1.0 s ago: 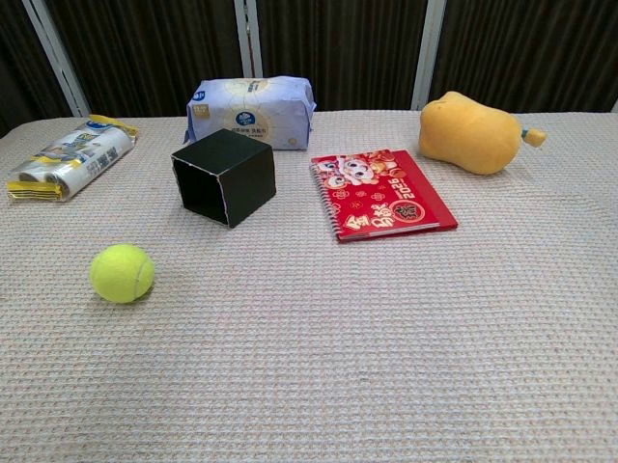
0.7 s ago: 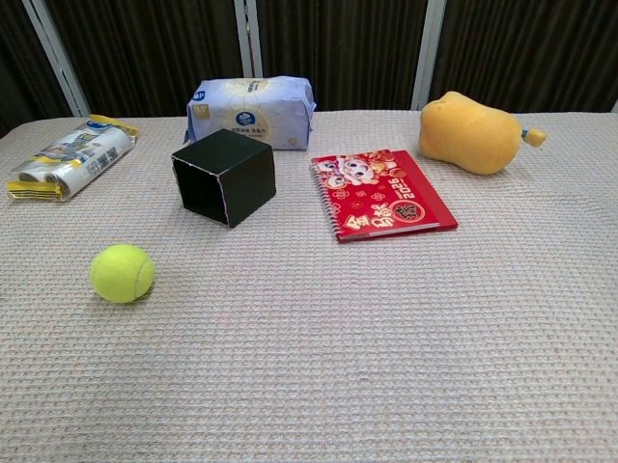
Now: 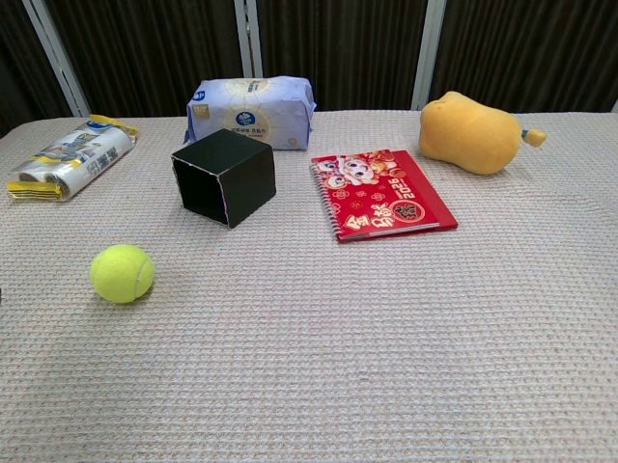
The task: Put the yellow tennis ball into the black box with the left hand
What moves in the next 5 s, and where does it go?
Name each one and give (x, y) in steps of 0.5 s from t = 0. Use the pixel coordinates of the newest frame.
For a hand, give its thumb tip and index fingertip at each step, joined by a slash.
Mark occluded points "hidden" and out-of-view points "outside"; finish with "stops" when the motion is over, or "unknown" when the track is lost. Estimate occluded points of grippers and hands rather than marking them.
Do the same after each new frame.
yellow tennis ball: (122, 273) (122, 273) (122, 273) (128, 267) (139, 254) (158, 238) (173, 219) (184, 207) (210, 187) (225, 177) (226, 177)
five-fingered robot hand: outside (50, 368)/(58, 358) (67, 358)/(77, 339) (88, 344)/(100, 319) (104, 327)/(118, 298) (117, 307)/(133, 276) (133, 289)/(155, 253) (151, 277)/(176, 234) (160, 274)/(200, 215) (156, 274)/(203, 192) (112, 273)/(172, 171)

